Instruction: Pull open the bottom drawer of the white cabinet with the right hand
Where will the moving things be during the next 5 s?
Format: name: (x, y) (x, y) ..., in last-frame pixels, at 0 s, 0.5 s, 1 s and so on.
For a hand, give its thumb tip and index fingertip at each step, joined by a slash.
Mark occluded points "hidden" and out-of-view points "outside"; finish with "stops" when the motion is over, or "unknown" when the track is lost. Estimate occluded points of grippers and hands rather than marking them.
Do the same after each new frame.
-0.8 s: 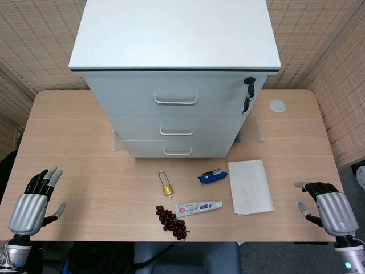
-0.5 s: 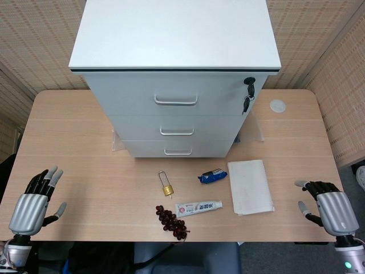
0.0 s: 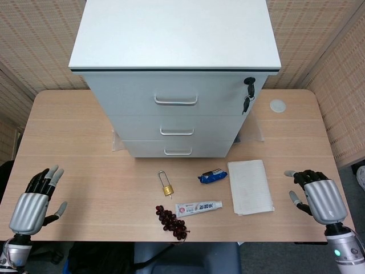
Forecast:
white drawer with handle: (177, 149) (177, 149) (177, 149) (177, 149) (177, 149) (177, 150) (177, 153) (177, 158) (177, 163) (177, 167) (177, 168)
right robot hand: (291, 193)/(285, 173) (253, 184)/(243, 164) (219, 176)/(206, 157) (204, 174)/(192, 153) (199, 172)/(186, 152) (196, 172)/(183, 154) (195, 178)/(182, 162) (194, 187)/(181, 171) (193, 196)/(179, 182) (192, 205)/(177, 192) (204, 200)/(187, 182)

